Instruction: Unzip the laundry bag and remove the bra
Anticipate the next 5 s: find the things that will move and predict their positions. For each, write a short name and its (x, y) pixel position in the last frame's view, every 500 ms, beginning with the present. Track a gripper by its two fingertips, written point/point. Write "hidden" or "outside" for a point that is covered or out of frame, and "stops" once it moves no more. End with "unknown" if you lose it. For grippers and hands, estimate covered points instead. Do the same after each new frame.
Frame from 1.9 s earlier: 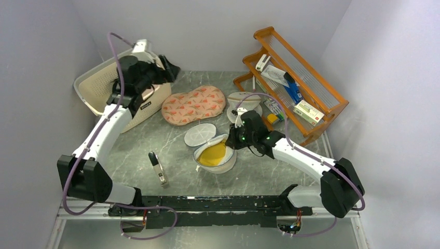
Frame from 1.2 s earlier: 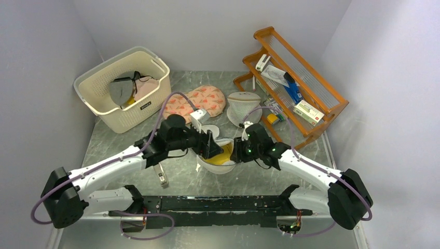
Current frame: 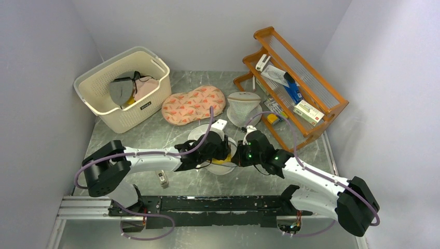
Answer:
yellow bra: (220, 156) (221, 156) (221, 154) (221, 152) (220, 156) (220, 156) (221, 156) (220, 154) (217, 150) (206, 136) (199, 121)
robot's left gripper: (227, 148)/(231, 150) (223, 147)/(231, 149) (227, 142)/(230, 143) (229, 146)/(229, 146) (228, 149)/(228, 149) (227, 149)/(227, 149) (228, 146)/(228, 146) (225, 142)/(225, 142) (218, 131)/(218, 131) (203, 111)/(203, 111) (188, 83)/(188, 83)
robot's right gripper: (232, 160)/(233, 160) (232, 160)/(233, 160) (232, 159)/(233, 158) (233, 152)/(236, 151) (233, 149)/(238, 148) (231, 149)/(238, 147) (229, 150)/(236, 148) (230, 151)/(236, 149) stops

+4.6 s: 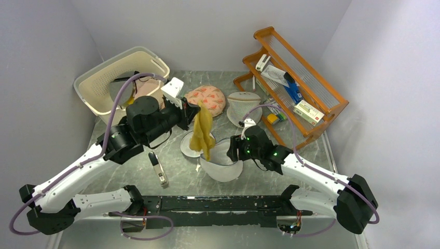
white mesh laundry bag: (214, 157) (214, 157) (214, 157) (214, 156) (214, 156) (214, 156) (215, 155) (216, 150) stops
yellow bra: (203, 132) (198, 118) (187, 105) (149, 90) (129, 83) (138, 87) (141, 90) stops
robot's left gripper: (200, 107)/(200, 107) (188, 80)/(188, 80) (184, 65)/(184, 65) (127, 36)/(127, 36) (127, 64)/(127, 64) (126, 64)/(127, 64) (124, 64)/(144, 62) (141, 62)/(161, 62) (144, 59)/(165, 60) (137, 58)/(159, 58) (130, 58)/(152, 58)
robot's right gripper: (228, 153)/(238, 150) (227, 153)/(239, 149) (225, 151)/(240, 147) (225, 151)/(240, 147) (225, 151)/(241, 146) (224, 151)/(240, 147) (227, 152)/(241, 148) (231, 143)/(233, 143) (231, 129)/(242, 125) (202, 134)/(217, 126) (177, 141)/(185, 139)

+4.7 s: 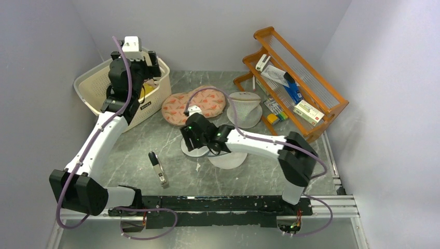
white mesh laundry bag: (217, 147) (217, 147) (214, 147) (212, 146) (214, 144) (214, 145) (206, 148) (202, 150) (204, 153) stops
robot's left gripper: (134, 59)/(156, 59) (126, 58)/(148, 57) (129, 58)/(149, 57) (130, 58)/(150, 57) (130, 58)/(150, 57) (133, 59)/(152, 58) (136, 59)/(156, 59) (139, 59)/(159, 60) (141, 60)/(161, 61) (143, 60)/(163, 61) (145, 60)/(166, 62)
robot's right gripper: (187, 143)/(198, 138) (175, 139)/(180, 138) (176, 141)/(181, 140) (178, 141)/(180, 141) (177, 129)/(178, 129) (185, 128)/(185, 128) (181, 127)/(181, 127) (205, 137)/(206, 137) (220, 145)/(220, 145) (225, 153)/(226, 153) (223, 141)/(233, 140)

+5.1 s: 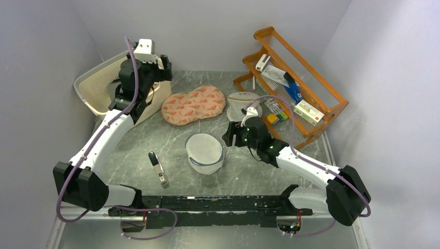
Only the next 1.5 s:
robot's left gripper: (151, 62)/(172, 64) (175, 66)/(195, 74) (137, 63)/(164, 75) (107, 73)/(136, 81)
robot's right gripper: (223, 136)/(236, 135) (242, 103)/(263, 101) (280, 102)/(305, 96) (283, 100)/(310, 95)

